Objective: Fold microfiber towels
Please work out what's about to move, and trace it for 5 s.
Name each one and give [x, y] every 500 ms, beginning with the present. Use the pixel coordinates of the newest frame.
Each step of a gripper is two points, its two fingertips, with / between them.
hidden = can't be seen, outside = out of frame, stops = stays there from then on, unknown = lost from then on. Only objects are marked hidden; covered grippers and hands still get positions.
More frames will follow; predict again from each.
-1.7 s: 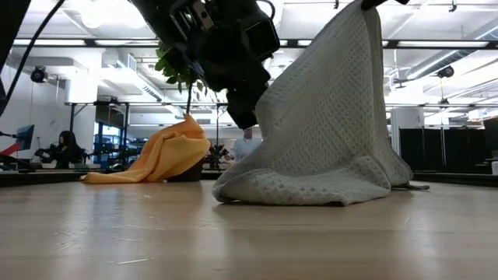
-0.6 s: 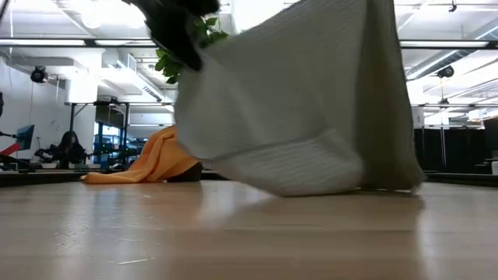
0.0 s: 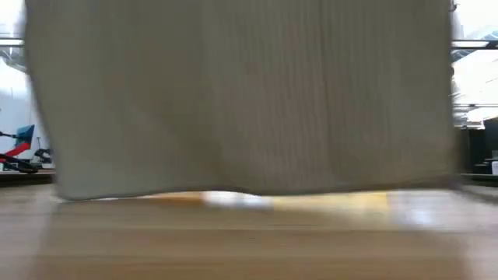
gray waffle-weave towel: [249, 89] [268, 130] [282, 175] [283, 204] [287, 207] [292, 205] [292, 205] [292, 205] [292, 205] [291, 203] [284, 199]
robot's left gripper: outside outside [150, 109]/[150, 109] [185, 158]/[185, 158] [194, 170]/[194, 170] [205, 152]/[208, 154] [164, 124]/[161, 114] [45, 175]/[25, 169] [86, 206]/[81, 205] [67, 201]/[64, 199] [90, 103]/[87, 99]
robot's right gripper: outside outside [453, 48]/[453, 48] [406, 132]/[406, 132] [389, 163]/[389, 163] [372, 153]/[377, 152] [330, 46]/[333, 60] [251, 61]/[260, 81] [225, 151]/[227, 152] [253, 196]/[253, 196] [262, 204]/[262, 204]

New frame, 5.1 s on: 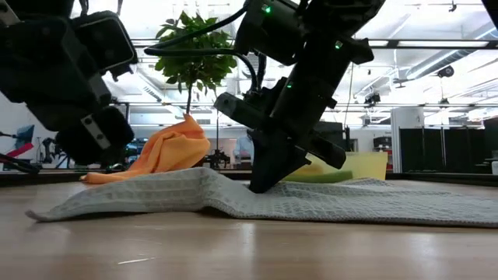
gray waffle-weave towel: [276, 199] [272, 201] [272, 201] [268, 202] [264, 203] [261, 205] stops
robot's left gripper: [86, 101]/[83, 97] [83, 116]/[83, 116] [92, 193]/[92, 193] [53, 209]/[53, 209] outside outside [17, 149]/[8, 149] outside outside outside outside
robot's right gripper: [262, 204]/[262, 204] [250, 161]/[250, 161] [299, 185]/[299, 185] [374, 192]/[374, 192] outside outside outside outside outside outside outside

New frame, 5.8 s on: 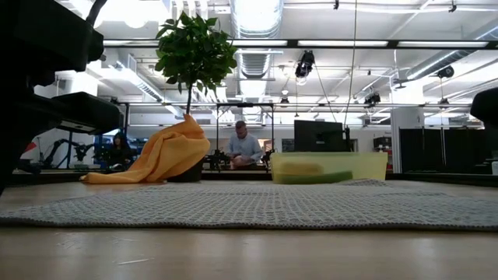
gray waffle-weave towel: [259, 205] [259, 206] [257, 191] [251, 168] [247, 191] [252, 196] [262, 193] [273, 191] [281, 191] [282, 192] [282, 197]
robot's left gripper: outside outside outside outside outside [108, 125]/[108, 125] [119, 156]/[119, 156] [138, 161]/[138, 161] [156, 157]/[156, 157] [150, 174]/[150, 174] [163, 157]/[162, 159]
robot's right gripper: outside outside outside outside outside outside [489, 150]/[489, 150] [474, 162]/[474, 162] [456, 164]/[456, 164] [453, 168]/[453, 169] [439, 156]/[442, 159]

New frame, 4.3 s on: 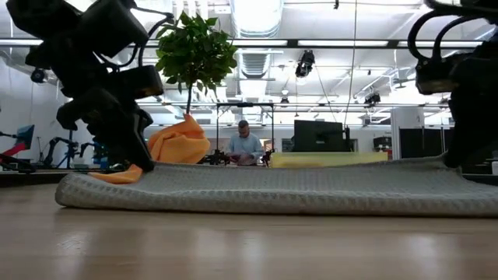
gray waffle-weave towel: [282, 191] [282, 195] [282, 197] [282, 197] [253, 199] [242, 208] [232, 217] [251, 219] [258, 220] stops
robot's left gripper: [151, 169]/[151, 169] [159, 165]/[158, 166] [164, 158]/[160, 157] [176, 183]/[176, 183] [130, 210]/[130, 210] [96, 211]/[96, 211] [121, 225]/[121, 225] [182, 211]/[182, 211] [175, 130]/[175, 130] [60, 98]/[59, 97] [101, 146]/[1, 158]
robot's right gripper: [451, 166]/[451, 166] [449, 167]/[452, 169] [407, 122]/[410, 132] [411, 180]/[411, 180] [383, 205]/[383, 205] [341, 193]/[341, 193] [306, 185]/[306, 185] [255, 185]/[255, 185] [271, 142]/[271, 142] [396, 102]/[396, 102] [429, 117]/[429, 117]

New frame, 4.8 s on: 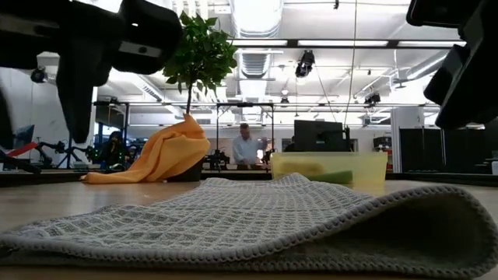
gray waffle-weave towel: [258, 220] [258, 222] [257, 224] [257, 224] [253, 224] [249, 224] [251, 198] [253, 172] [321, 213] [301, 203] [255, 198]
robot's left gripper: [81, 134]/[24, 136] [88, 227]/outside outside outside outside outside outside [32, 236]/[32, 236] outside [109, 126]/[109, 126] [227, 104]/[224, 98]
robot's right gripper: [442, 123]/[442, 123] [425, 116]/[425, 116] [422, 107]/[422, 107] [449, 38]/[430, 52] [493, 113]/[404, 119] outside/[449, 240] outside/[483, 274] outside outside [467, 113]/[465, 114] [395, 129]/[395, 130]

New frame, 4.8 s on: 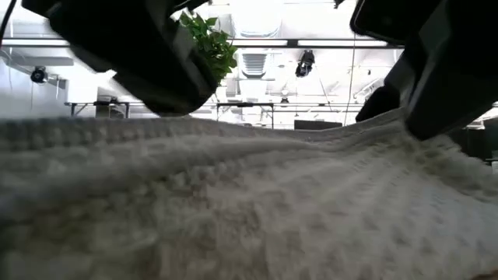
gray waffle-weave towel: [257, 198] [252, 198] [246, 198] [241, 198] [249, 198] [257, 198] [303, 184] [302, 177] [293, 177] [286, 179] [285, 180]
robot's left gripper: [200, 97]/[200, 97] [219, 147]/[204, 110] [196, 149]/[171, 83] [198, 156]/[182, 92] [182, 177]/[167, 108] [173, 141]/[171, 137] [186, 156]/[186, 156] [218, 147]/[218, 147] [227, 150]/[227, 150] [226, 155]/[226, 155] [223, 159]/[224, 159]
robot's right gripper: [408, 132]/[408, 133] [390, 127]/[389, 127] [380, 130]/[380, 131] [366, 132]/[366, 133] [356, 142]/[356, 143] [358, 150]/[358, 150] [380, 137]/[379, 137] [358, 137]/[357, 137] [332, 148]/[332, 148] [319, 151]/[319, 151] [318, 163]/[318, 164]

